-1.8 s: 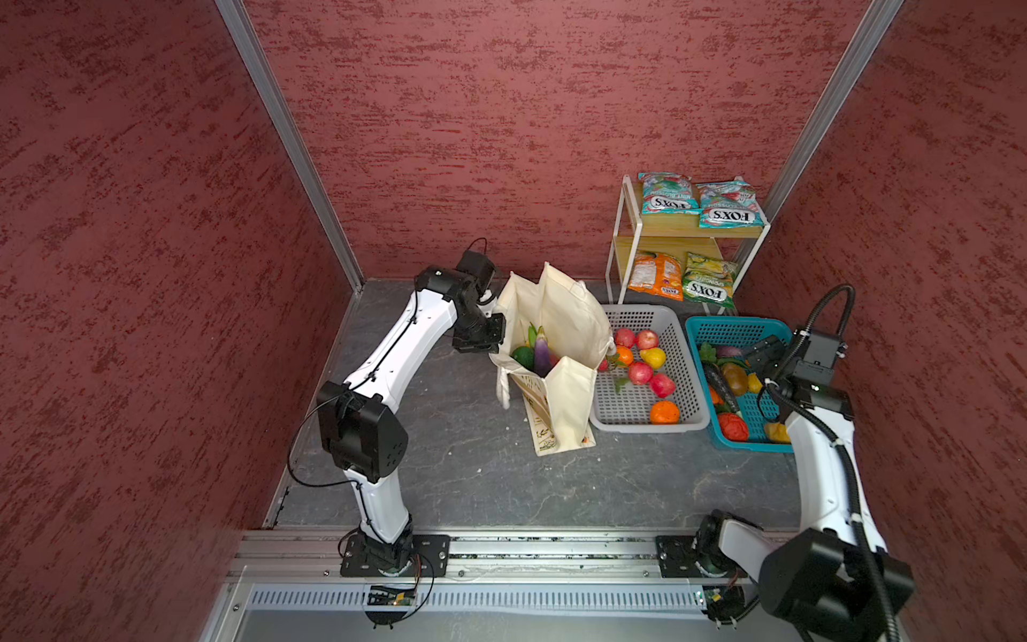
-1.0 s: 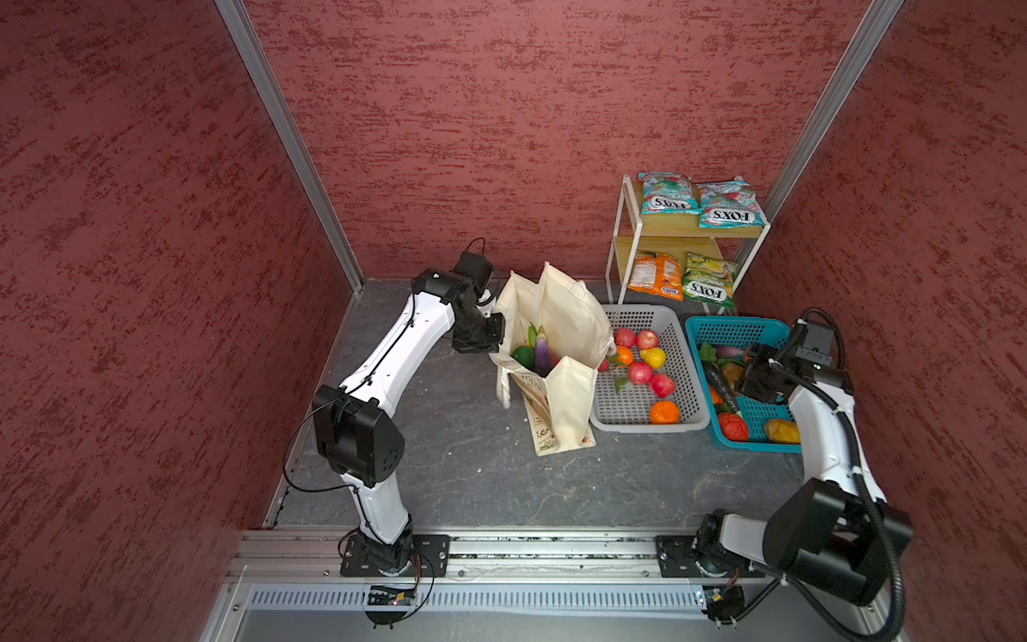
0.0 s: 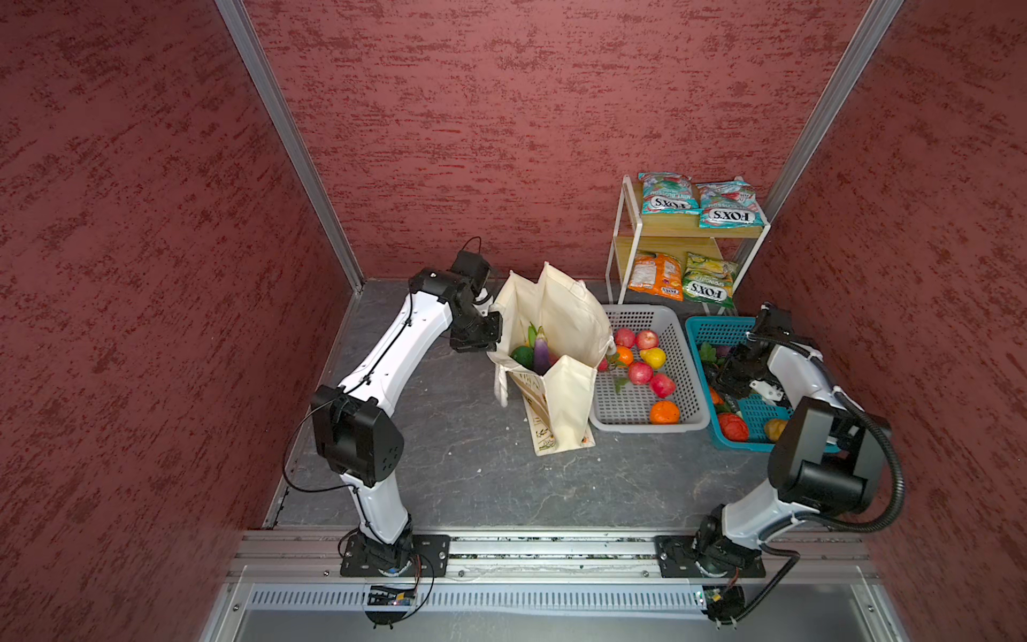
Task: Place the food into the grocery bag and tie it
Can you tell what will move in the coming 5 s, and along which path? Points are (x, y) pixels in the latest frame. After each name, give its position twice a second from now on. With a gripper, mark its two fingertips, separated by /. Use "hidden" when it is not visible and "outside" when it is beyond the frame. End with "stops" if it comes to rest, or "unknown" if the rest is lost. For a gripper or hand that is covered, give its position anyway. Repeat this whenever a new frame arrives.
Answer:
long dark vegetable: (721, 387) (721, 387) (724, 387) (730, 376) (735, 358) (712, 347) (644, 313) hidden hidden hidden hidden
robot's right gripper: (725, 369)/(715, 388) (723, 368)/(712, 388) (718, 367)/(708, 383) (716, 369)/(709, 379) (737, 339)/(729, 352) (710, 342)/(707, 358) (634, 289)/(642, 303) (551, 283)/(567, 285) (538, 309)/(554, 305) (537, 328)/(551, 323) (534, 349)/(548, 341)

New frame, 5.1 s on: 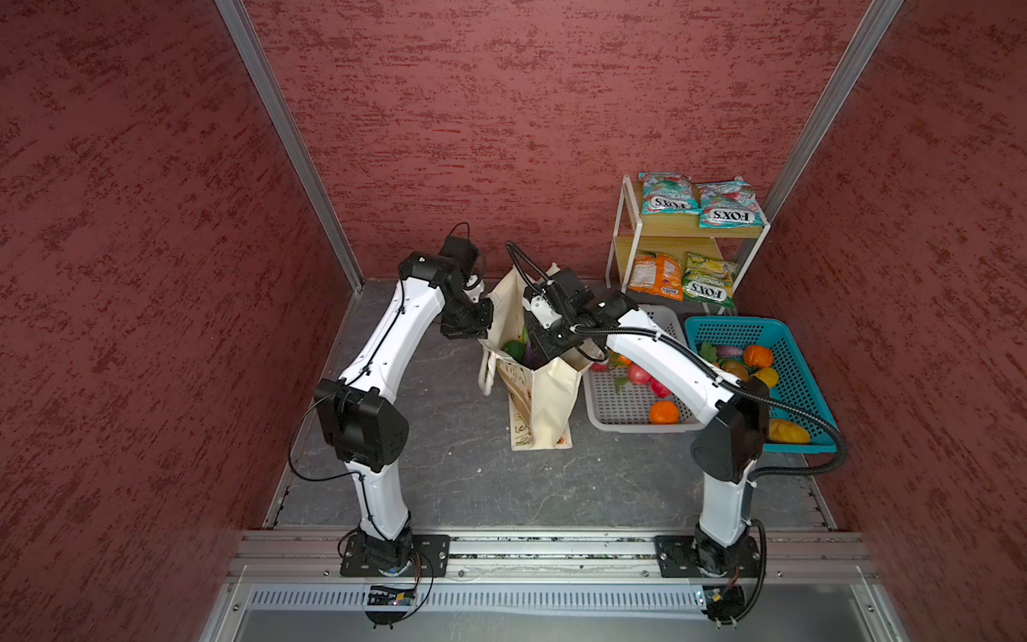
robot's right gripper: (533, 350)/(547, 342) (532, 356)/(547, 347) (530, 325)/(565, 307) (643, 227)/(689, 237) (717, 250)/(730, 282) (740, 213)/(739, 246) (753, 195)/(749, 228) (751, 213)/(748, 236) (753, 211)/(751, 233) (749, 211)/(747, 232) (746, 217)/(745, 228)

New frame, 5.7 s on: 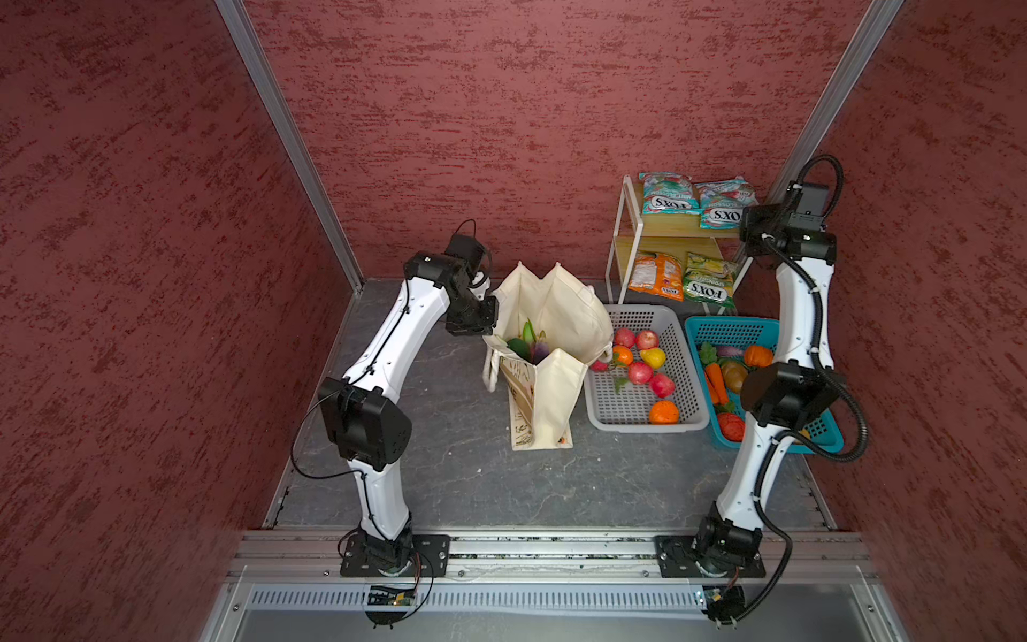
teal Fox's candy packet: (727, 204) (752, 204) (736, 207) (688, 230) (639, 254) (595, 272) (551, 290) (529, 307) (528, 322) (530, 331) (538, 329)
robot's right gripper: (748, 222)/(748, 223) (782, 198)/(782, 199) (764, 180)/(764, 181) (706, 191)/(706, 191) (648, 232)/(648, 232) (579, 236)/(579, 236) (529, 272)/(529, 272) (528, 294)/(528, 293) (524, 314)/(525, 314) (524, 318)/(526, 317) (520, 302)/(539, 297)

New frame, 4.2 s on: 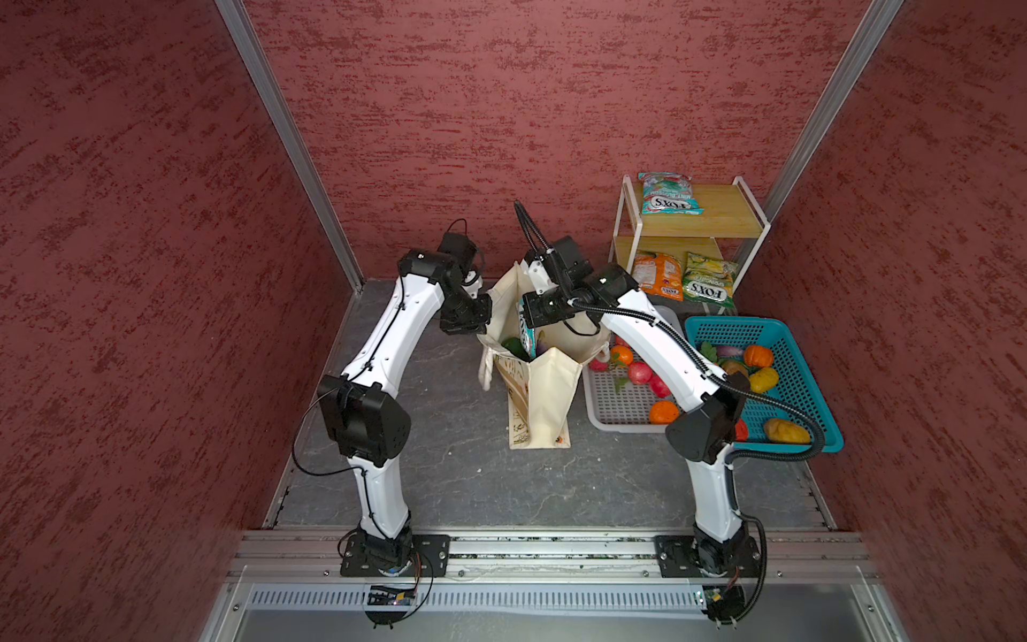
robot's right gripper: (525, 315)/(525, 315) (519, 318)/(531, 315) (534, 271)/(557, 266) (685, 165)/(706, 178) (751, 159)/(760, 181) (725, 186)/(731, 209) (712, 196)/(714, 220) (703, 201)/(703, 226) (701, 199)/(700, 222) stops

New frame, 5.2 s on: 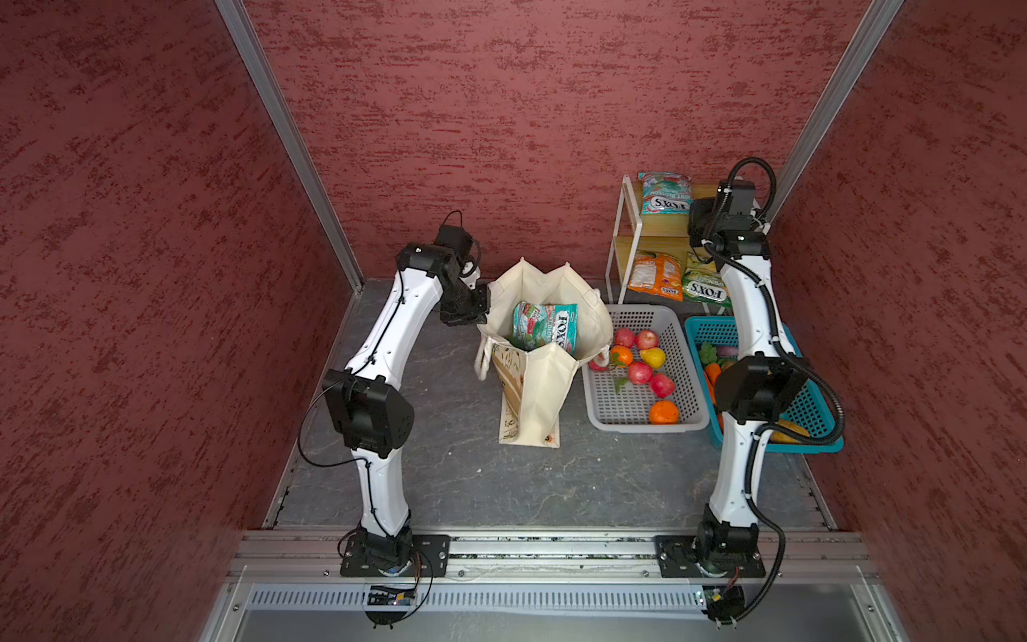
teal Fox's candy packet: (668, 194) (664, 194) (676, 196) (679, 200) (670, 200) (639, 204) (581, 240) (557, 278) (541, 303) (528, 323) (523, 330)
robot's right gripper: (697, 208)/(696, 215) (696, 213)/(696, 213) (704, 202)/(704, 203) (716, 178)/(716, 178) (704, 163)/(704, 163) (661, 158)/(661, 158) (592, 201)/(592, 201) (560, 238)/(561, 238) (541, 264)/(542, 264) (530, 306)/(530, 306) (529, 317)/(530, 317)

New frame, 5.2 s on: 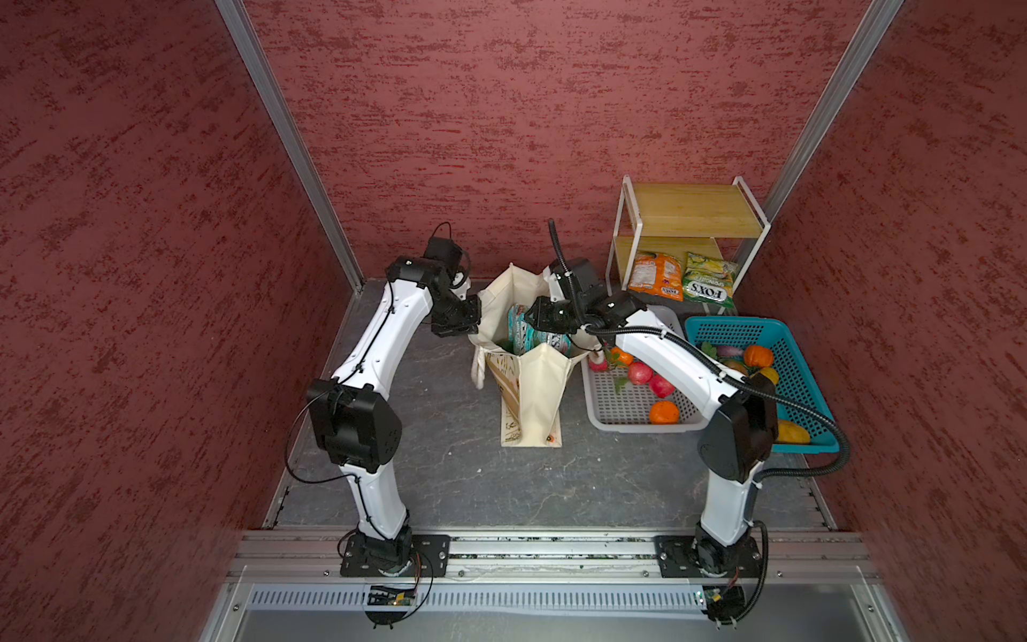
cream cloth grocery bag: (536, 351) (536, 351) (536, 351) (535, 351) (532, 346) (525, 336) (522, 335) (525, 343) stops
robot's left gripper: (477, 332)/(477, 332) (477, 332)/(477, 332) (476, 333)/(476, 333) (476, 334)/(476, 334) (475, 334)/(475, 334) (478, 308)/(478, 308) (472, 320)/(483, 317) (427, 302)/(448, 291) (424, 369)/(434, 349) (461, 374)/(472, 354) (471, 374)/(478, 361)
robot's right gripper: (527, 316)/(535, 318) (541, 252)/(565, 255) (595, 314)/(620, 320) (596, 325)/(616, 337) (577, 327)/(581, 330) (552, 299)/(553, 299) (552, 315)/(553, 316) (551, 310)/(567, 314) (555, 295)/(577, 301) stops

